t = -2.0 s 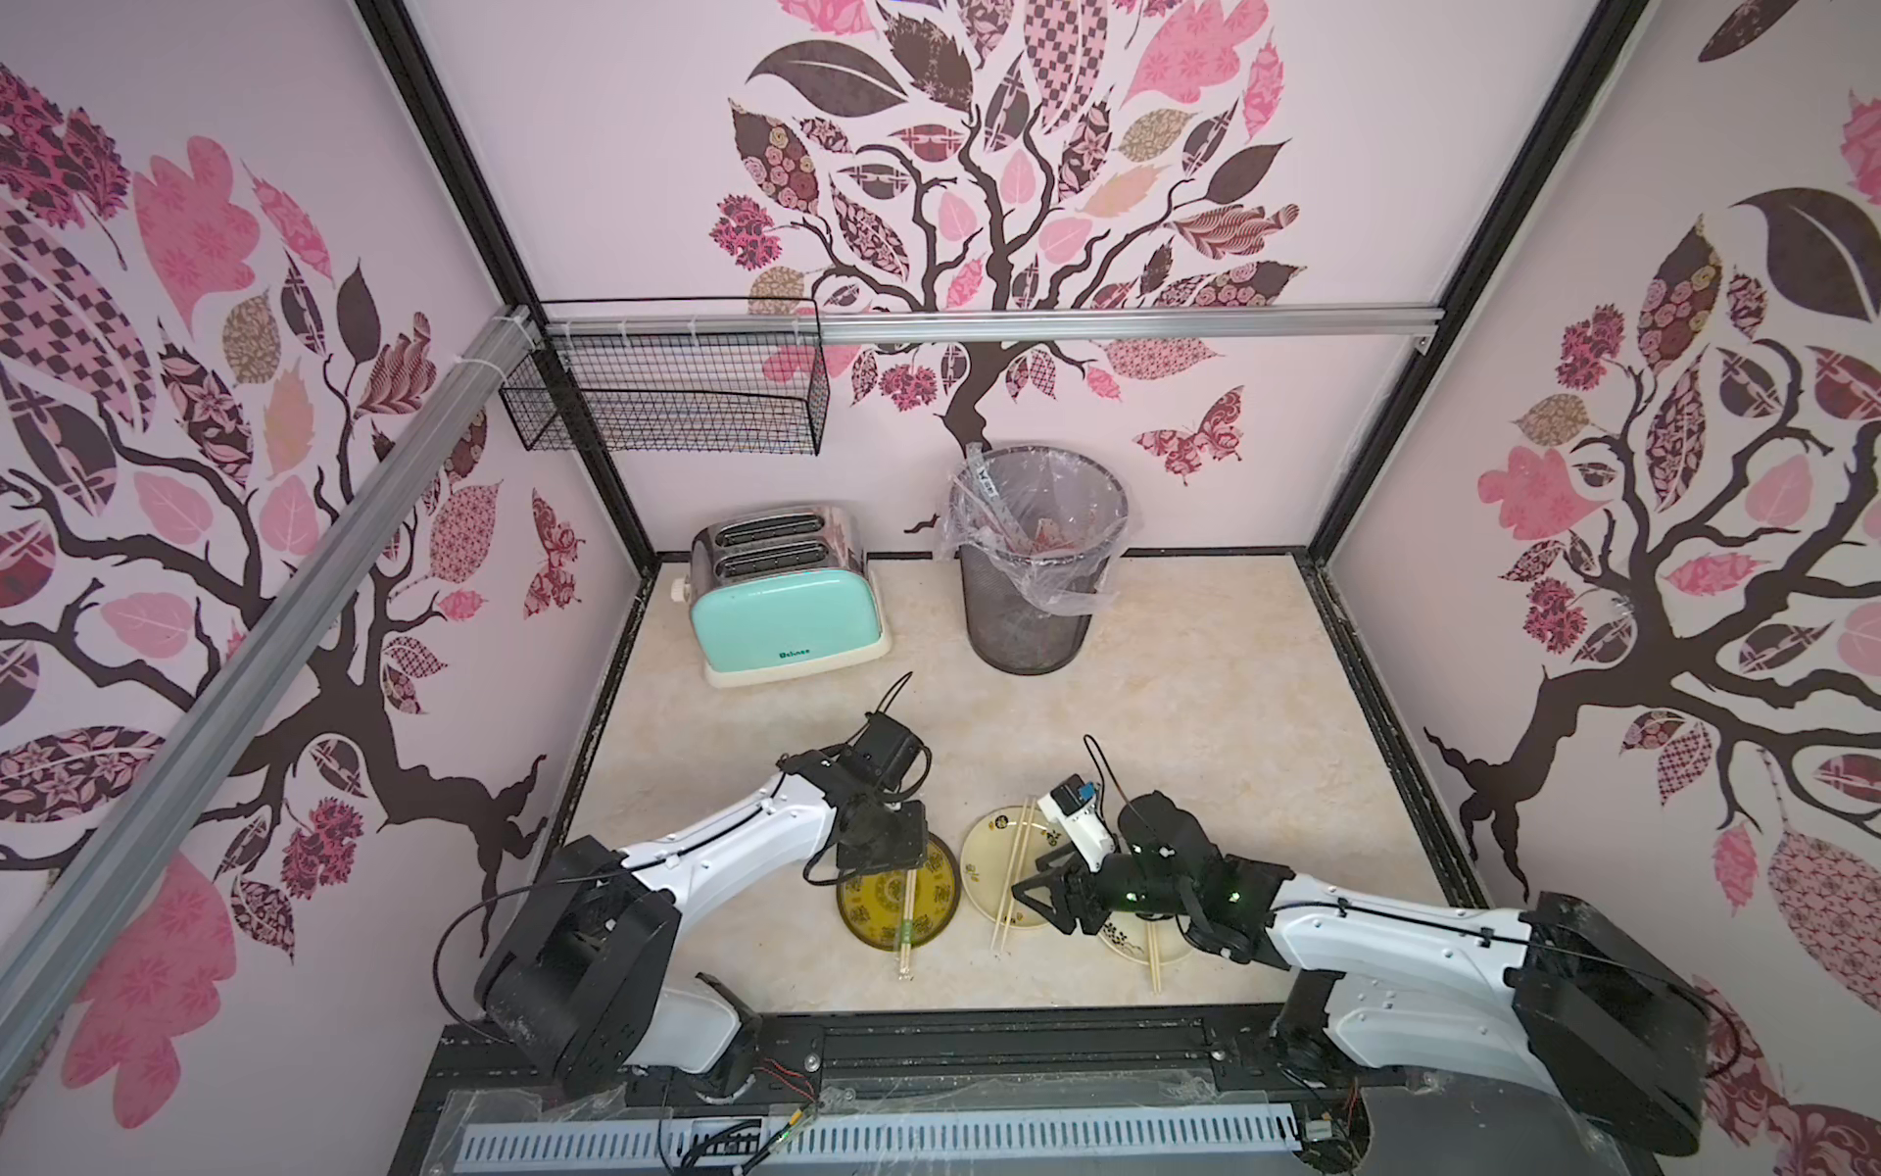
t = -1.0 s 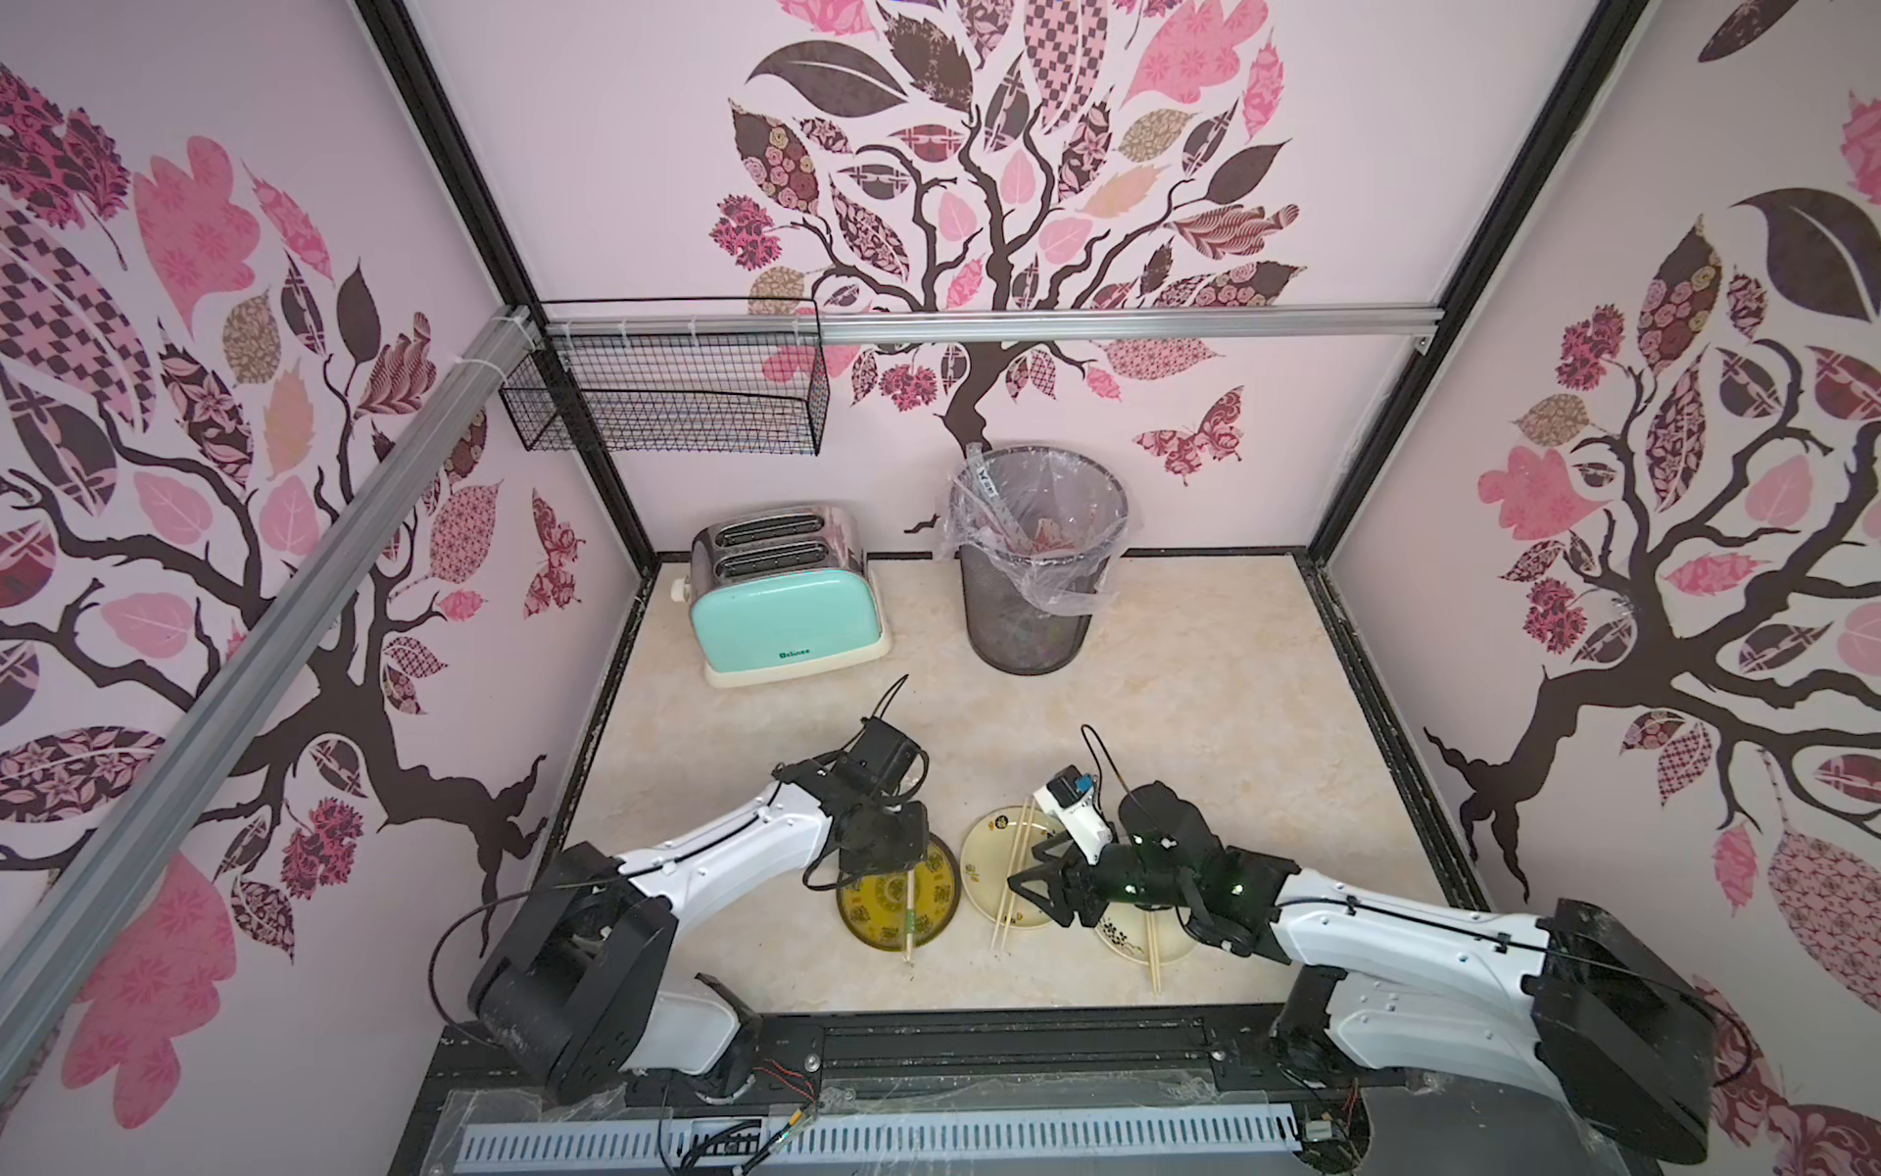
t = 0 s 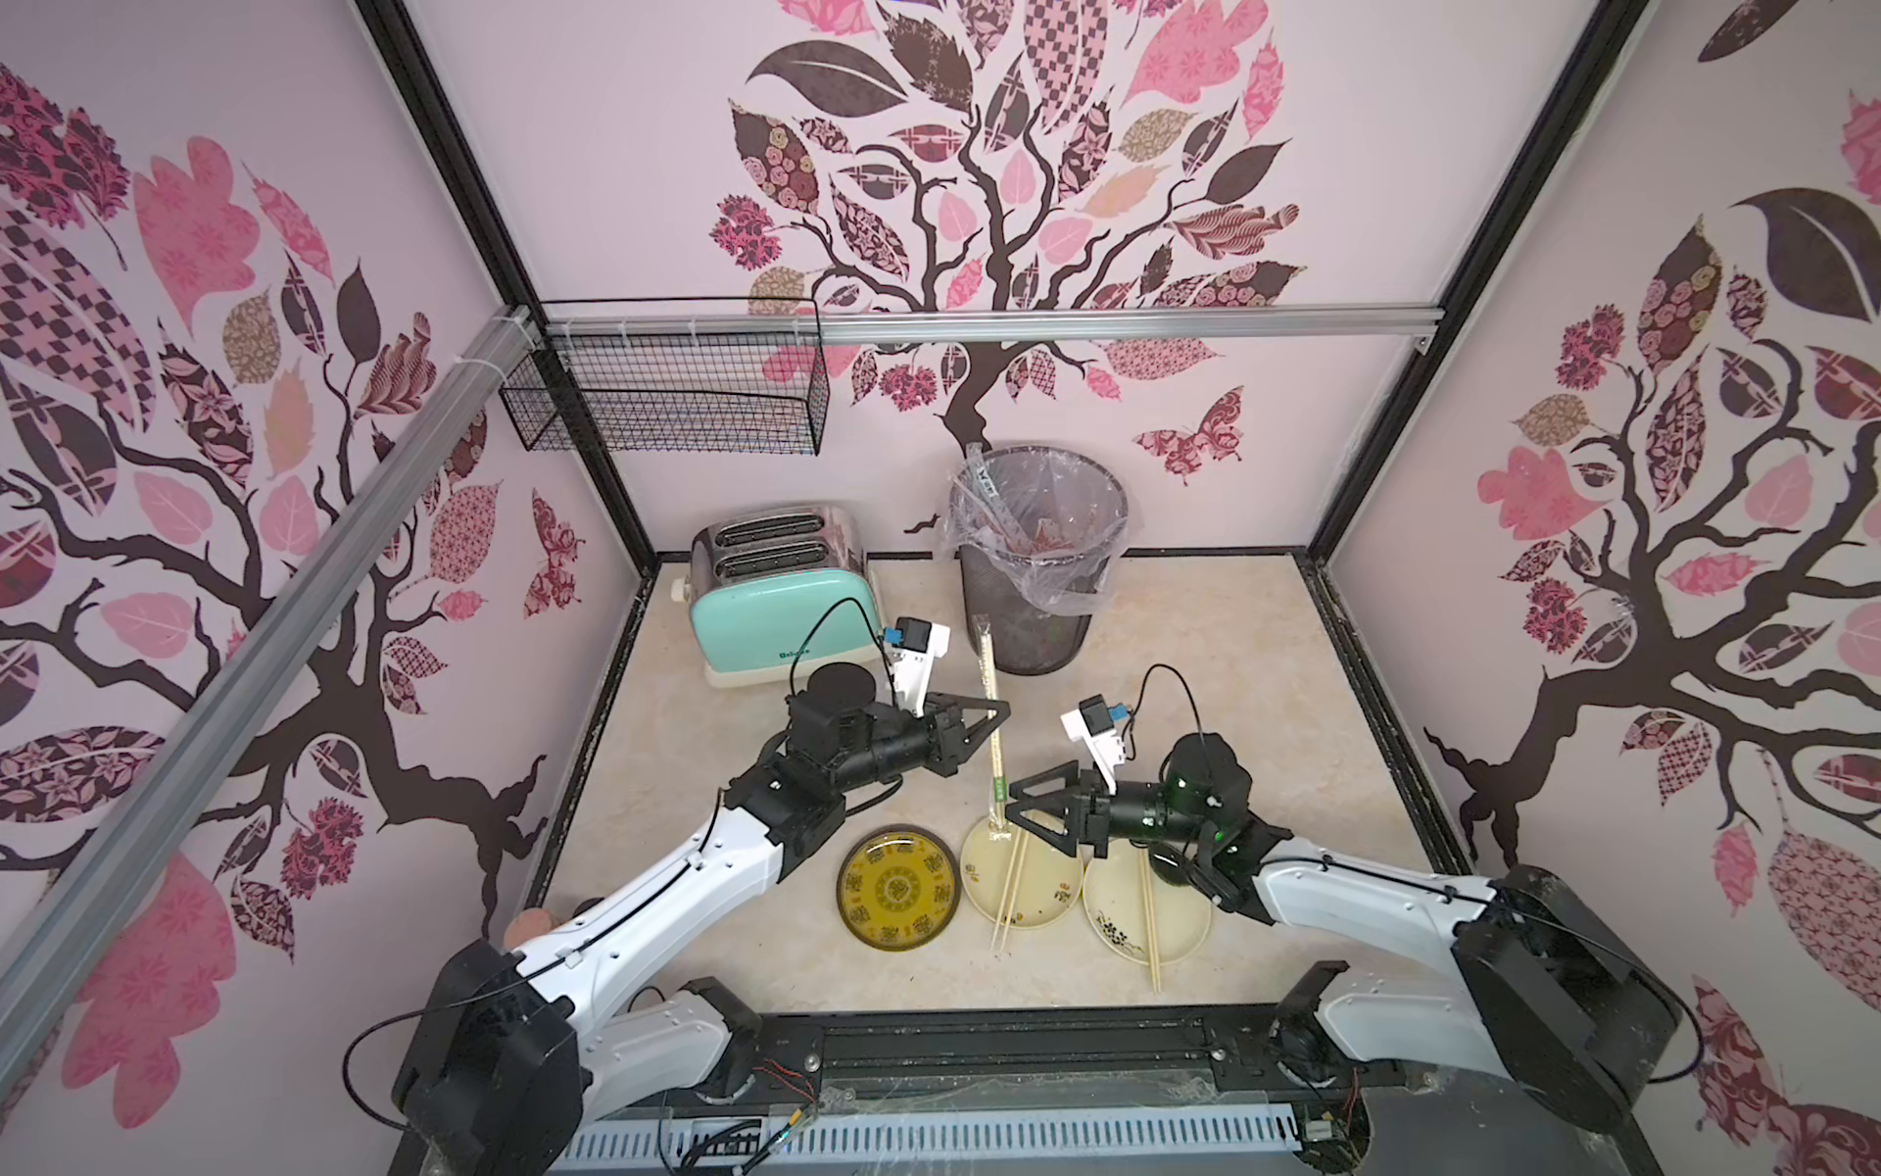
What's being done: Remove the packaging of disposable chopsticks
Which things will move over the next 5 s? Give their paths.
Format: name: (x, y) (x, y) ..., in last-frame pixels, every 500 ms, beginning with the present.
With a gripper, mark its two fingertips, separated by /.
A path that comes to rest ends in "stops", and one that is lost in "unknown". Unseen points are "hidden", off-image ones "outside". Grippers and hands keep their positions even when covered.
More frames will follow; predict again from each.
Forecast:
wooden disposable chopsticks: (993, 726) (1006, 734) (1009, 741) (1015, 768) (1021, 774) (1024, 794) (1026, 790) (1027, 768) stops
clear plastic wrapper with green print: (993, 738) (1006, 743) (1009, 745) (1015, 750) (1020, 757) (1022, 776) stops
robot's left gripper: (1006, 710)/(1008, 710) (1020, 710)/(1020, 711) (1016, 715)/(1024, 718) (1016, 669)/(1026, 671) (1027, 676)/(1027, 676) (1031, 713)/(1031, 713) (1033, 745)/(1036, 746) (1034, 763)/(1043, 766) (1016, 694)/(1035, 700) (1040, 694)/(1043, 695) (1045, 717)/(1048, 718)
robot's right gripper: (1006, 812)/(1010, 792) (1005, 806)/(1006, 795) (1004, 802)/(1004, 800) (1010, 812)/(1010, 810) (1016, 814)/(1016, 812) (1021, 843)/(1022, 842) (1024, 844)/(1025, 842) (1026, 823)/(1027, 821) stops

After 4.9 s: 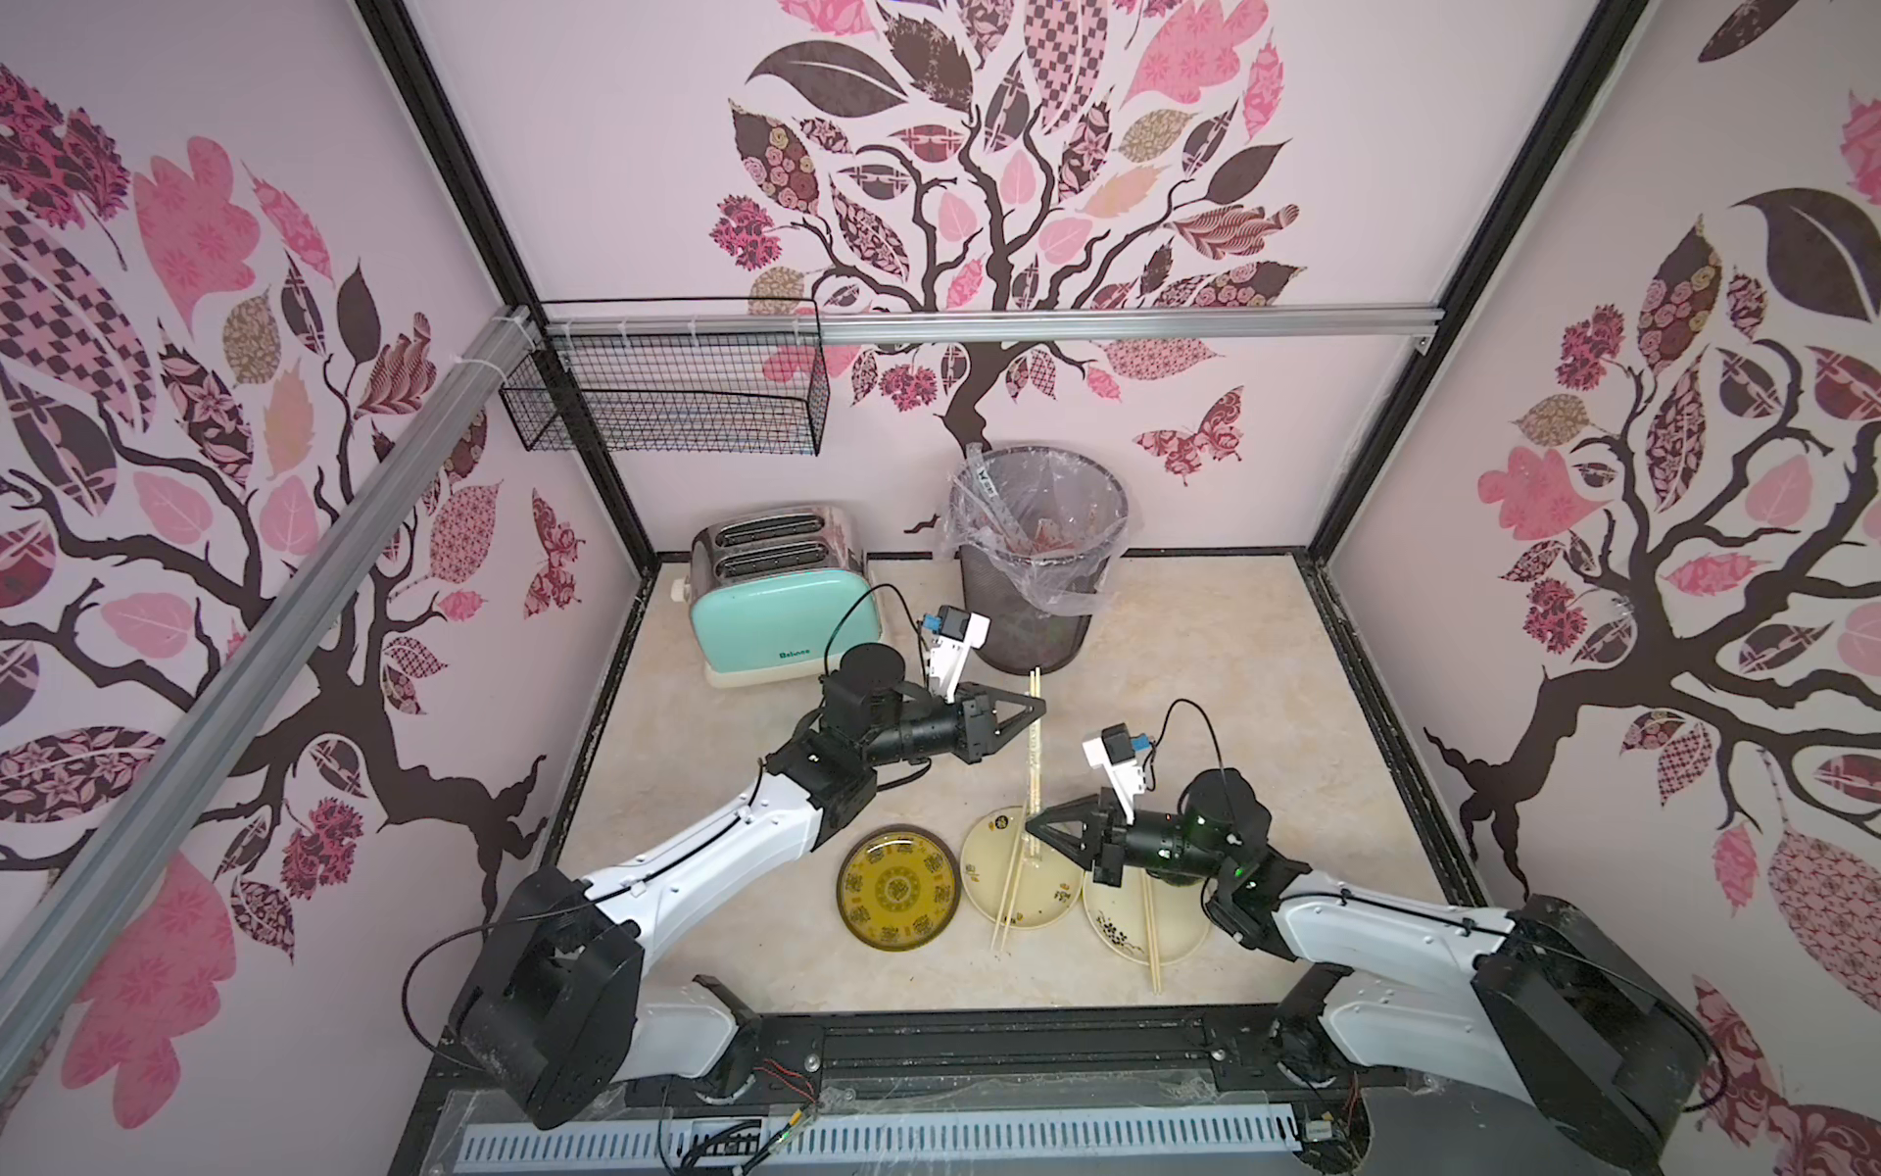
robot's left gripper: (1043, 710)/(1045, 711) (1042, 760)/(1046, 761) (1044, 796)/(1051, 797) (1023, 735)/(1040, 740) (1033, 726)/(1048, 731) (1050, 758)/(1053, 759) (1047, 777)/(1048, 777) (1045, 784)/(1048, 785) (1020, 748)/(1035, 753) (1043, 706)/(1059, 711) (1052, 745)/(1056, 746)

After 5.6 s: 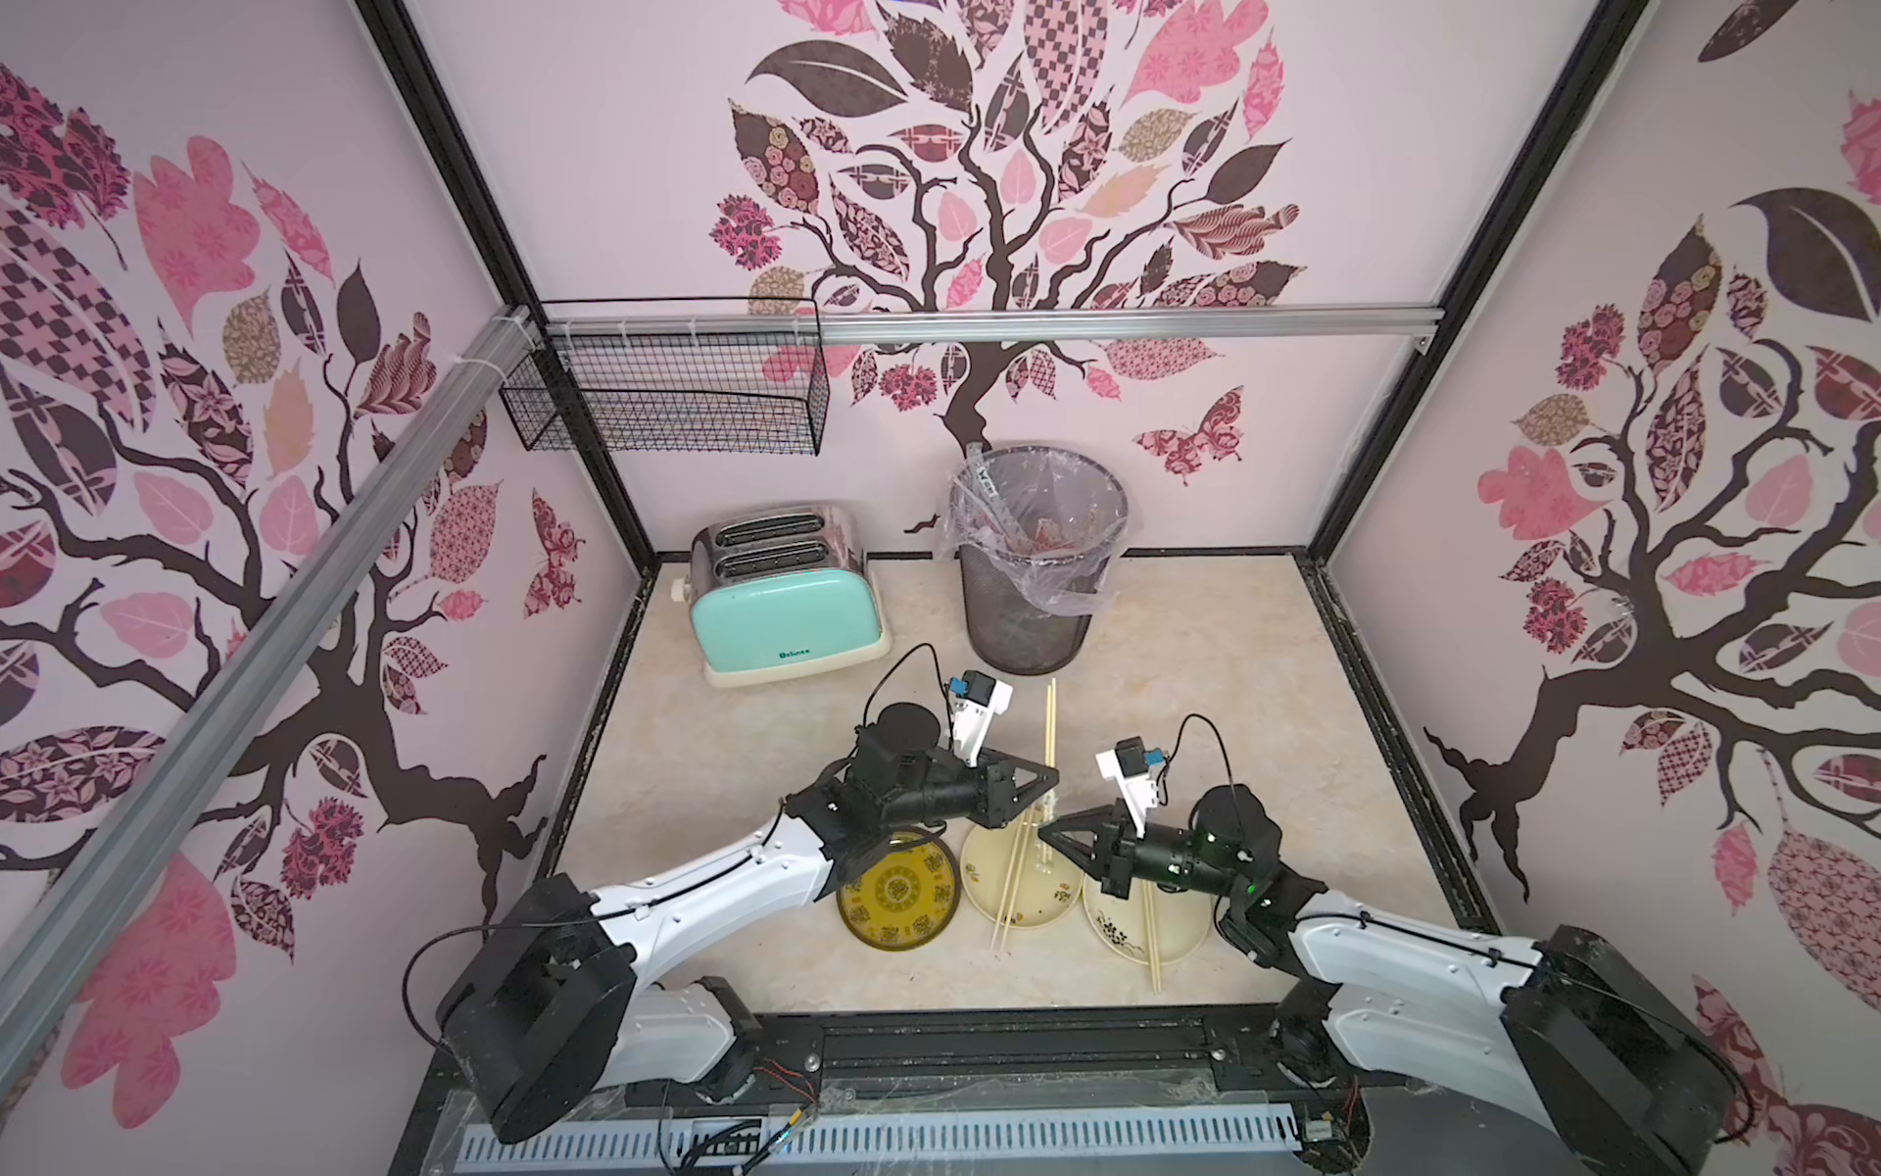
wooden disposable chopsticks: (1049, 764) (1051, 758) (1053, 752) (1055, 746) (1048, 734) (1016, 700) (995, 679) (975, 665) (961, 656) stops
clear plastic wrapper with green print: (1046, 811) (1047, 804) (1048, 797) (1049, 790) (1046, 786) (1025, 771) (1009, 753) (993, 739) (985, 735) (996, 759) (996, 767)
robot's left gripper: (1054, 780)/(1059, 781) (1054, 808)/(1063, 811) (1024, 720)/(1045, 728) (1048, 715)/(1066, 722) (1064, 713)/(1065, 714) (1020, 664)/(1021, 664) (982, 626)/(983, 626) (961, 618)/(961, 618) stops
robot's right gripper: (1040, 828)/(1041, 826) (1043, 821)/(1043, 820) (1041, 810)/(1042, 808) (1040, 808)/(1041, 806) (1041, 806)/(1042, 804) (1034, 809)/(1035, 808) (1006, 812)/(1017, 790) (981, 754)/(993, 737) (993, 780)/(994, 778) (1012, 809)/(1012, 809) (1000, 786)/(1012, 770)

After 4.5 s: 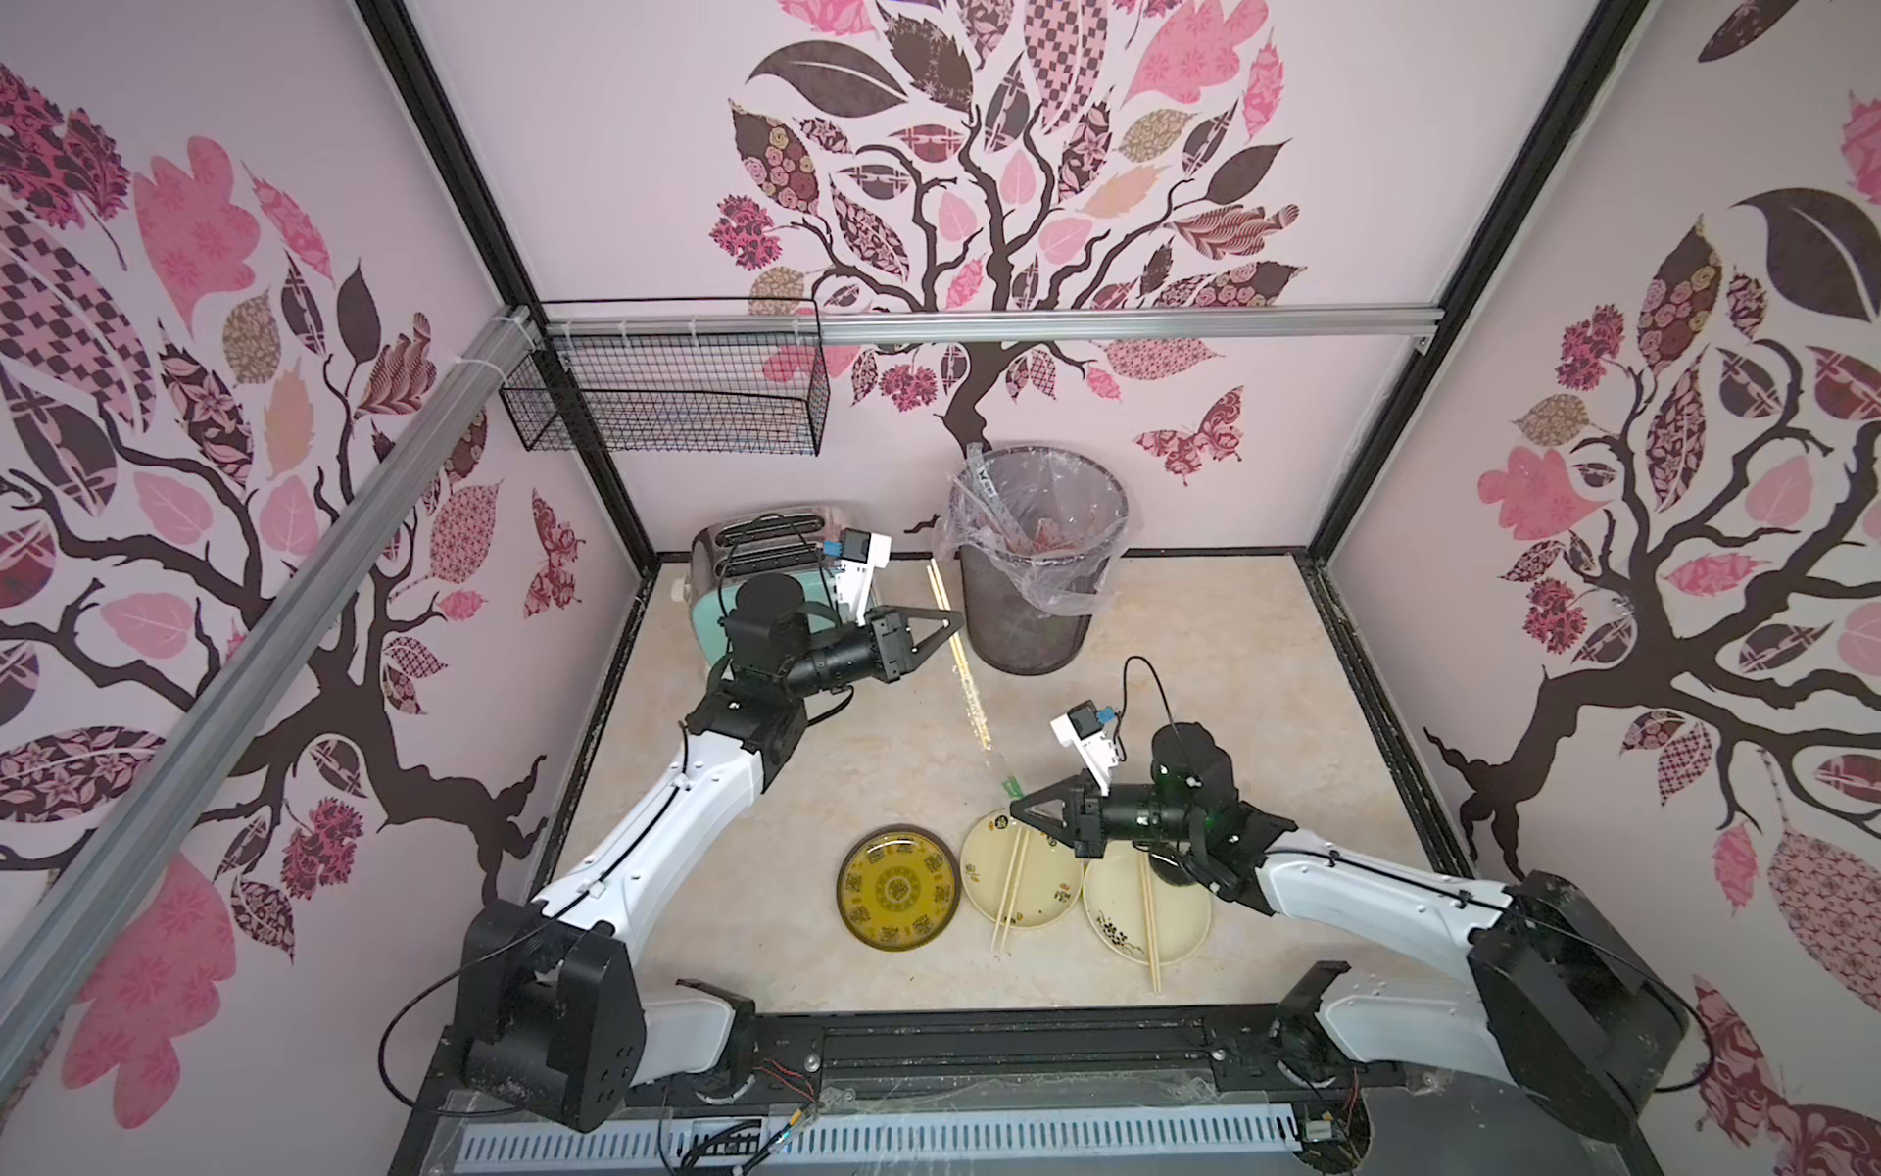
clear plastic wrapper with green print: (996, 759) (996, 767) (993, 773) (998, 785) (999, 788) (1003, 802) (1050, 783) (1087, 639) (1075, 513) (1046, 501) (1035, 530)
robot's right gripper: (1012, 809)/(1012, 809) (1000, 786)/(1012, 770) (997, 784)/(998, 784) (1003, 805)/(1015, 789) (988, 771)/(994, 762) (1001, 788)/(1001, 787) (1034, 766)/(1035, 765) (1107, 637)/(1109, 637) (1092, 434)/(1093, 434) (1038, 461)/(1039, 461) (1033, 525)/(1035, 524)

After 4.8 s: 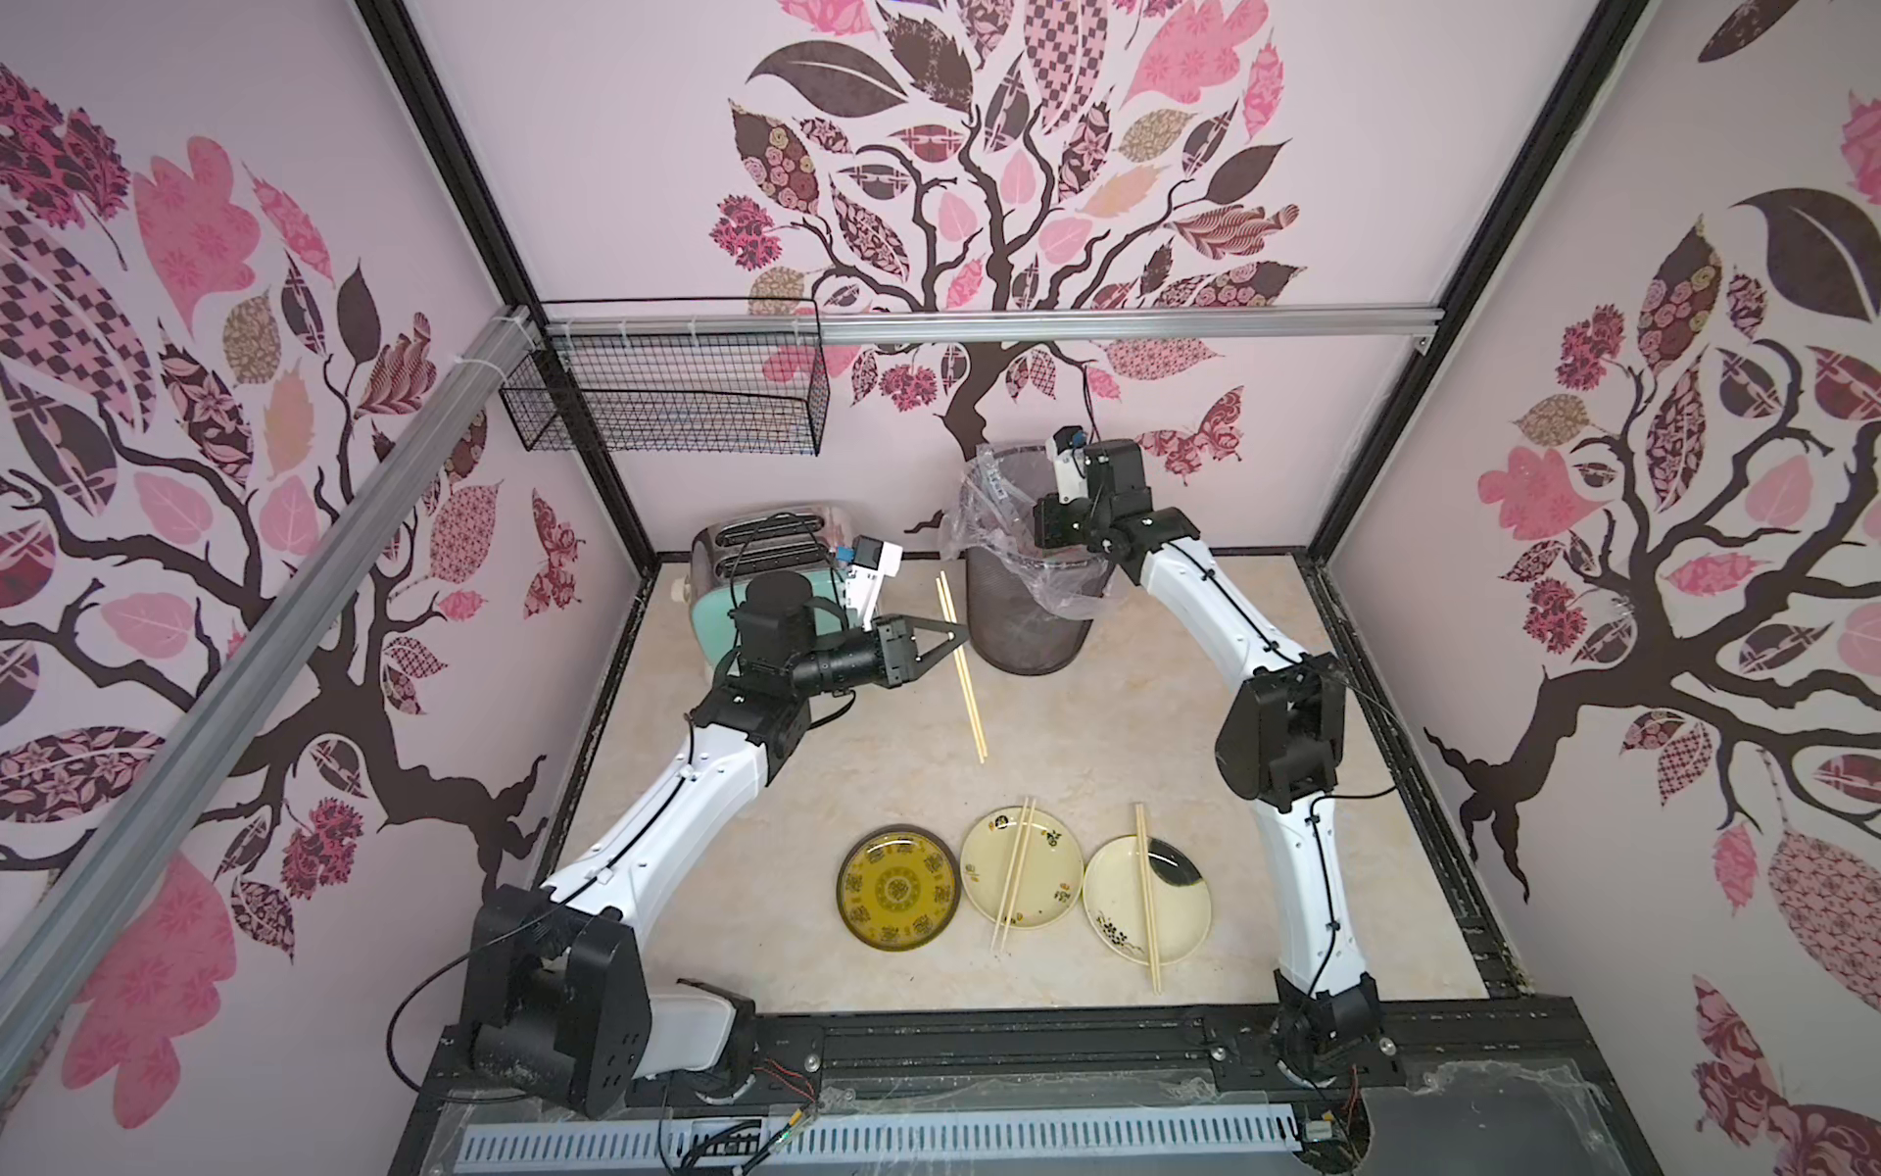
wooden disposable chopsticks: (961, 667) (956, 665) (955, 664) (955, 667) (955, 667) (964, 689) (927, 754) (899, 829) (900, 883) (904, 907) (904, 904)
robot's left gripper: (964, 632)/(964, 632) (956, 629)/(956, 629) (955, 631)/(956, 631) (955, 633)/(956, 633) (957, 634)/(957, 634) (966, 646)/(967, 646) (922, 741)/(923, 741) (905, 795)/(906, 795) (906, 845)/(906, 845) stops
robot's right gripper: (1034, 509)/(1035, 509) (1019, 530)/(1049, 523) (1043, 455)/(1098, 445) (1123, 552)/(1184, 541) (1126, 758)/(1176, 751) (1114, 751)/(1162, 748) stops

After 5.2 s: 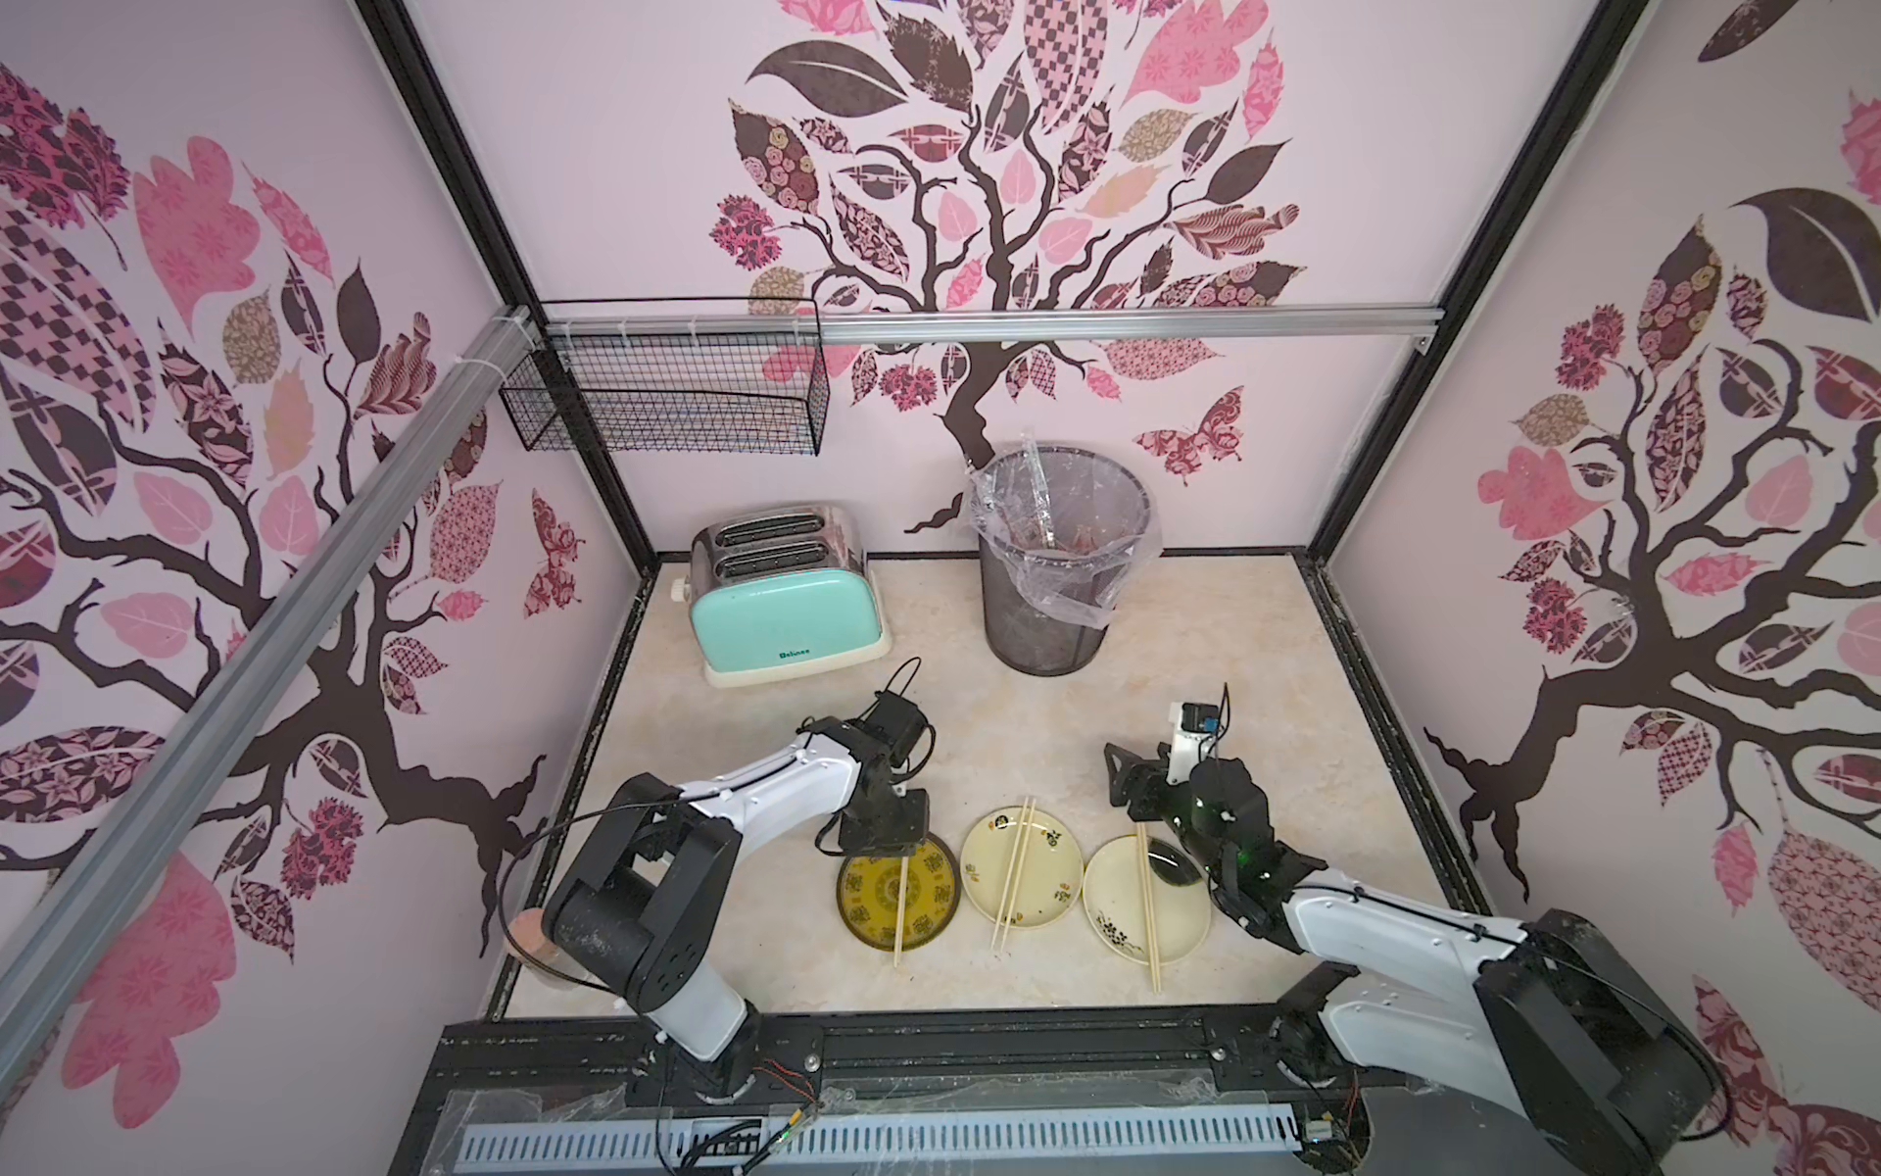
robot's left gripper: (909, 852)/(909, 852) (911, 847)/(912, 847) (896, 852)/(905, 852) (891, 854)/(905, 853) (889, 852)/(907, 851) (884, 855)/(903, 855) (887, 841)/(908, 840) (889, 824)/(915, 824) (905, 821)/(928, 823) (942, 770)/(960, 772) (937, 759)/(952, 759)
robot's right gripper: (1106, 748)/(1156, 748) (1104, 746)/(1154, 746) (1103, 745)/(1155, 743) (1102, 745)/(1154, 744) (1104, 740)/(1156, 739) (1103, 740)/(1156, 739) (1103, 741)/(1156, 739) (1100, 744)/(1154, 743) (1109, 749)/(1167, 748) (1212, 704)/(1289, 722) (1214, 711)/(1285, 724)

